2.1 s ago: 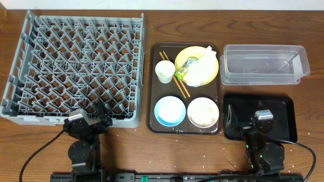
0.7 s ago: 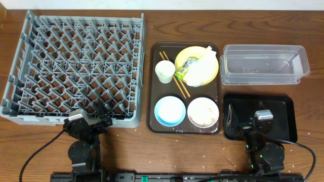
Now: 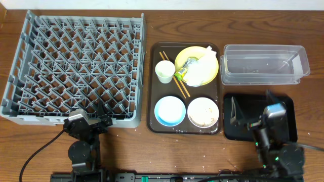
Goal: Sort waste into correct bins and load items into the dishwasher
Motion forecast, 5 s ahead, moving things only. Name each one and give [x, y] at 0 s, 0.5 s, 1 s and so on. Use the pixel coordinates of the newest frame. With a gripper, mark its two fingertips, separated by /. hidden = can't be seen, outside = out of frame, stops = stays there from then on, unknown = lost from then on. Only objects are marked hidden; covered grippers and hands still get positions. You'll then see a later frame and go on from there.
green and yellow snack wrapper: [186, 68] [186, 68] [186, 68] [186, 69] [191, 71] [220, 59] [242, 54] [243, 61] stops
white paper napkin: [201, 68] [201, 68] [201, 68] [201, 68] [200, 71] [228, 60] [249, 58] [249, 69] [250, 72] stops
robot's right gripper: [232, 97]/[263, 89] [212, 53]/[238, 45] [186, 46]/[206, 46] [187, 59]/[205, 67] [194, 69]/[200, 72] [203, 54]/[203, 54] [256, 49]/[256, 49] [242, 29]/[259, 45] [188, 80]/[211, 81] [185, 101]/[200, 104] [189, 102]/[196, 104]

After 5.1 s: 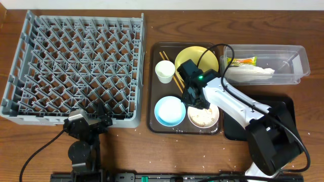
pale pink bowl: [203, 112] [205, 111] [220, 104] [235, 98] [235, 112] [242, 111] [254, 106] [261, 108] [247, 109] [228, 110] [212, 109]
rice food scraps: [204, 114] [206, 113] [221, 107] [236, 100] [238, 119] [242, 124] [247, 125] [250, 123] stops
robot's right gripper: [190, 103]/[195, 104] [190, 107]/[192, 108] [193, 104]/[193, 104] [220, 93]/[220, 93] [227, 110]/[227, 110] [239, 107]/[239, 107] [254, 102]/[254, 102] [265, 103]/[265, 103] [254, 102]/[254, 102] [224, 104]/[224, 104] [199, 109]/[199, 109]

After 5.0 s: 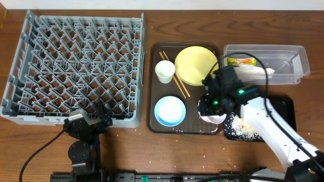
pale pink bowl: [212, 109] [207, 108] stops
white cup: [165, 71] [165, 71] [165, 71] [166, 73] [170, 63] [172, 50] [159, 51] [148, 60] [144, 66] [140, 71] [137, 70]
robot's left gripper: [76, 108]/[100, 101] [76, 108]/[100, 101] [76, 108]/[100, 101] [76, 108]/[100, 101] [78, 107]/[103, 101] [90, 78]/[114, 75] [135, 80]/[138, 62] [138, 81]/[141, 64] [138, 81]/[141, 65] [138, 78]/[139, 68] [136, 76]/[138, 66]
robot's right gripper: [199, 109]/[199, 109] [191, 112]/[195, 111] [170, 69]/[187, 66] [168, 72]/[178, 72] [175, 69]/[175, 69] [185, 48]/[185, 48] [163, 47]/[163, 47] [151, 67]/[151, 67] [139, 72]/[139, 72] [139, 73]/[139, 73] [146, 64]/[149, 66]

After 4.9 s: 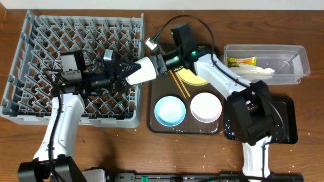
white cup: [141, 71] [124, 67] [113, 76] [116, 88] [120, 97] [123, 100] [123, 100] hidden [123, 100] stops
light blue bowl: [170, 111] [170, 111] [170, 111] [170, 111] [170, 111] [170, 111] [170, 111] [170, 111] [171, 110] [177, 104] [180, 97]
robot's left gripper: [138, 78]/[140, 68] [128, 69]/[130, 59] [100, 82]/[112, 71] [111, 104]/[126, 96] [114, 104]/[129, 98] [110, 104]/[132, 95] [145, 91]/[168, 93] [153, 95]/[172, 102] [162, 103]/[168, 105] [165, 106]/[166, 106] [169, 103]/[169, 104]
robot's right gripper: [137, 72]/[140, 73] [170, 52]/[176, 59] [182, 60]/[202, 59] [185, 65]/[207, 63] [186, 67]/[208, 64] [186, 67]/[208, 64] [197, 64]/[220, 64] [199, 65]/[222, 65] [253, 34]/[273, 40] [307, 31]/outside [303, 34]/outside

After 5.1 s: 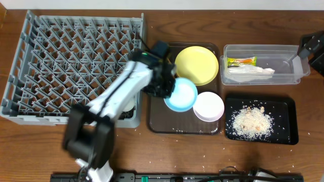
light blue bowl: [180, 95] [135, 64] [104, 46] [103, 50] [113, 56] [119, 62] [125, 72] [128, 75] stops
robot's left gripper: [169, 95]/[170, 95] [124, 58]/[125, 58] [75, 46]/[76, 46] [97, 51]/[97, 51] [101, 58]/[102, 58] [110, 67]/[116, 68] [120, 71]/[137, 73] [164, 80]/[184, 80] [187, 99]/[205, 103] [188, 104]/[203, 107] [195, 106]/[201, 107]

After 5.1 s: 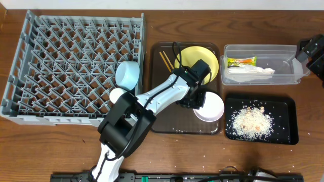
pale pink bowl: [209, 107] [203, 99] [178, 60] [109, 30] [108, 31] [107, 32] [109, 34] [112, 34] [112, 33] [111, 32] [109, 30]
robot's left gripper: [196, 106]/[200, 107] [191, 101]/[192, 101] [167, 63]/[168, 63] [91, 36]/[91, 36] [85, 30]/[86, 29] [99, 36]/[99, 36] [101, 36]/[101, 36] [103, 37]/[104, 37] [103, 33]/[104, 33] [102, 34]/[103, 33] [100, 28]/[100, 28]

